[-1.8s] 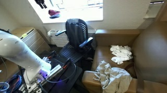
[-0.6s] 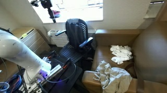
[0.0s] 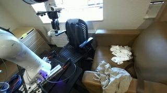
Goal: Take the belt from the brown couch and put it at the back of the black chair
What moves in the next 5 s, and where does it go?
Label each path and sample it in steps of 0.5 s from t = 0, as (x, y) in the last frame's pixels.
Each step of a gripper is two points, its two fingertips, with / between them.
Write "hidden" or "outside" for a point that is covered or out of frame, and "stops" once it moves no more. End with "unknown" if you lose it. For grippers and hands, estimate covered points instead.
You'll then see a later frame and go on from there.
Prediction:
gripper: (58, 33)/(59, 30) (67, 48)/(71, 43) (70, 48)/(76, 43) (79, 68)/(89, 61) (83, 64)/(95, 59) (106, 64)/(124, 61) (111, 65)/(128, 62) (126, 67)/(142, 68) (121, 66)/(135, 69) (121, 71)/(133, 72) (124, 77)/(136, 81)

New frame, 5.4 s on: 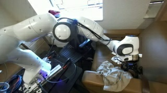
brown leather belt: (140, 77) (140, 76) (141, 77) (141, 77) (140, 77) (139, 76) (134, 66) (131, 42) (123, 23) (115, 18) (114, 14)
light grey garment: (114, 77) (113, 71) (112, 69) (112, 69) (112, 69) (112, 69) (111, 69) (110, 67) stops
gripper: (125, 74)/(137, 77) (132, 66)/(144, 65) (133, 73)/(147, 73) (135, 79)/(149, 80) (140, 78)/(146, 78) (142, 76)/(143, 76) (140, 57)/(141, 57) (141, 28)/(142, 28) outside outside outside

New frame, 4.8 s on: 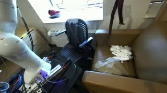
brown leather belt: (116, 14) (111, 14) (106, 14) (97, 15) (94, 15) (88, 17) (83, 13) (82, 16) (78, 23) (79, 29) (83, 34)
gripper: outside outside outside outside outside outside outside (81, 2)/(81, 2) (77, 8)/(78, 8) (78, 13)/(78, 13) (77, 30)/(77, 30)

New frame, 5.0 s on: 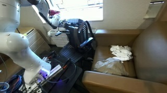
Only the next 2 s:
brown leather belt: (83, 34) (83, 35) (83, 36) (83, 42) (83, 45)
gripper: (77, 30)/(77, 30) (77, 33)/(78, 33) (73, 34)/(75, 33) (71, 35)/(74, 33) (76, 36)/(78, 34)

